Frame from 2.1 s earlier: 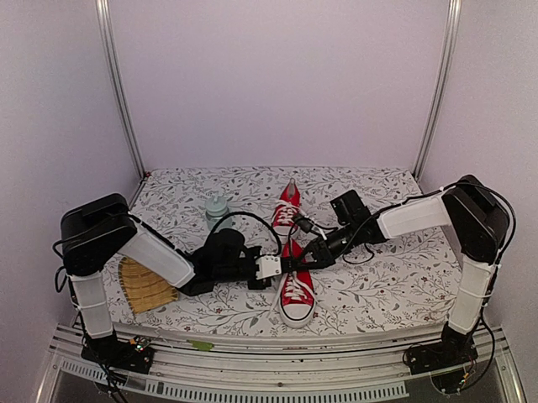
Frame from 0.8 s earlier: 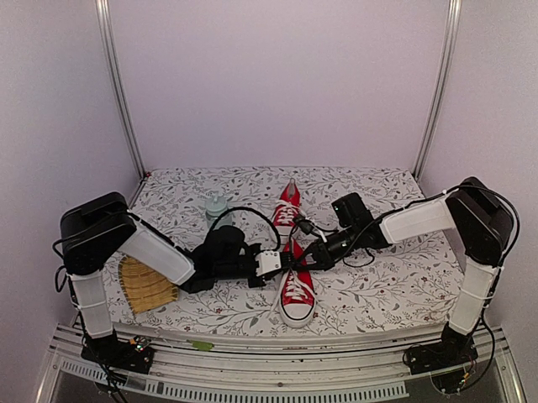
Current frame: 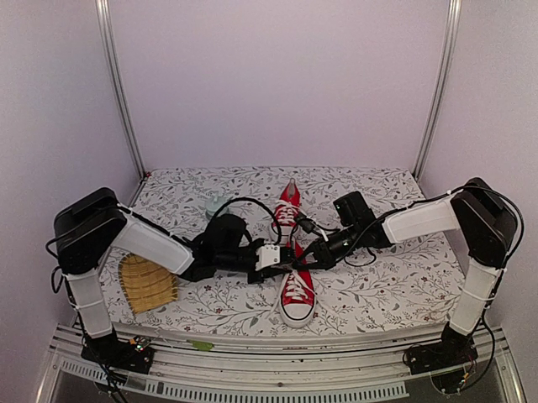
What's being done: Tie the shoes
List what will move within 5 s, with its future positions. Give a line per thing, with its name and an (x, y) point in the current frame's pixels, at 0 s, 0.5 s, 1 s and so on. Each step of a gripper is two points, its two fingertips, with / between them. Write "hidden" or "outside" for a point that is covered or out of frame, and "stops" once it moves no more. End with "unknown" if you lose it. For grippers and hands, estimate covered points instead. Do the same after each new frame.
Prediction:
robot's left gripper: (289, 259)/(289, 271) (290, 264)/(290, 264) (289, 259)/(289, 260) (289, 258)/(289, 259) (289, 258)/(289, 258) (288, 258)/(288, 258) (288, 258)/(288, 258) (287, 259)/(287, 259) (284, 254)/(286, 260) (280, 254)/(281, 262) (286, 255)/(286, 259)

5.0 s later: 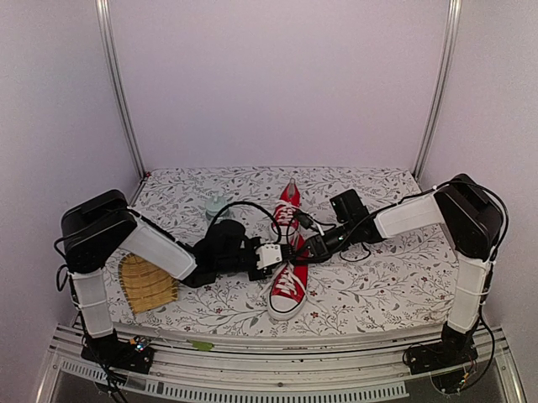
robot's right gripper: (291, 262)/(291, 262) (290, 263)/(291, 263) (288, 265)/(288, 265) (294, 257)/(294, 257) (295, 260)/(297, 259) (292, 261)/(294, 260) (293, 263)/(293, 263) (293, 263)/(293, 263) (300, 256)/(301, 255) (291, 263)/(291, 263) (290, 264)/(291, 264)

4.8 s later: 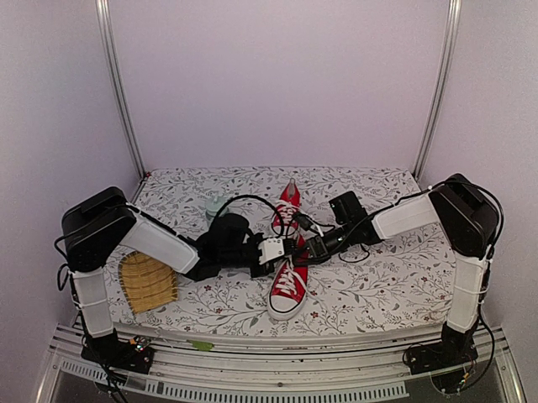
robot's left gripper: (288, 254)/(288, 254) (287, 254)/(287, 254) (287, 253)/(287, 253) (286, 250)/(287, 254) (280, 248)/(282, 263) (286, 249)/(287, 263) (290, 252)/(290, 253) (281, 258)/(281, 258) (273, 256)/(273, 256) (263, 260)/(263, 260) (258, 261)/(258, 261)
robot's right gripper: (289, 263)/(290, 263) (289, 263)/(290, 263) (289, 261)/(289, 261) (293, 259)/(293, 259) (293, 260)/(293, 260) (292, 259)/(292, 259) (292, 260)/(292, 260) (295, 261)/(295, 261) (301, 261)/(301, 261) (309, 267)/(309, 267) (318, 277)/(318, 277)

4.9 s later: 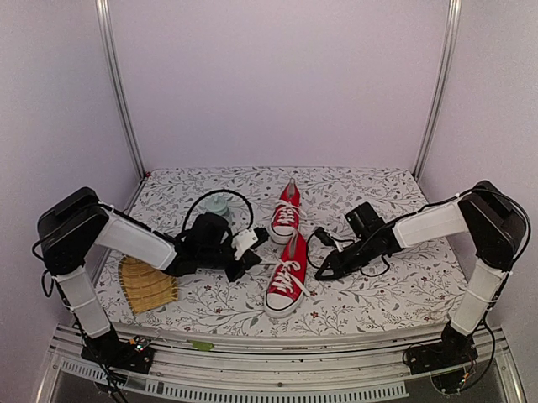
robot's left gripper: (258, 260)/(258, 260) (260, 263)/(260, 263) (260, 263)/(261, 263) (260, 263)/(260, 263) (261, 258)/(261, 258) (262, 251)/(262, 251) (261, 255)/(261, 255) (262, 263)/(262, 263) (271, 280)/(271, 280) (275, 284)/(275, 284) (265, 276)/(265, 276)
robot's right gripper: (317, 277)/(317, 277) (305, 263)/(311, 259) (293, 269)/(297, 261) (295, 269)/(296, 269) (306, 273)/(306, 273) (307, 280)/(307, 280) (311, 283)/(312, 283) (313, 283)/(313, 283) (311, 279)/(311, 279) (311, 274)/(311, 274) (315, 277)/(315, 277)

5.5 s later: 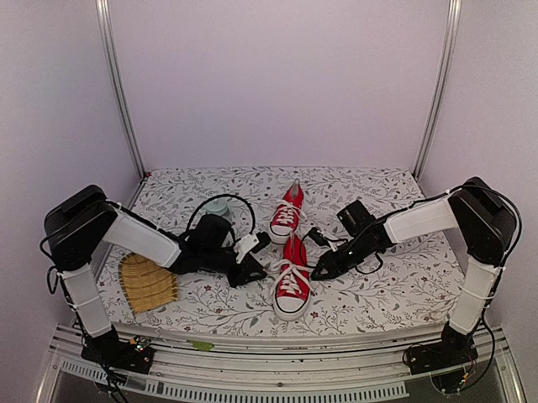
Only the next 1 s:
robot's left gripper: (262, 270)/(265, 276) (241, 232)/(256, 258) (139, 193)/(169, 195)
robot's right gripper: (313, 276)/(317, 275) (331, 243)/(344, 239) (405, 189)/(423, 193)

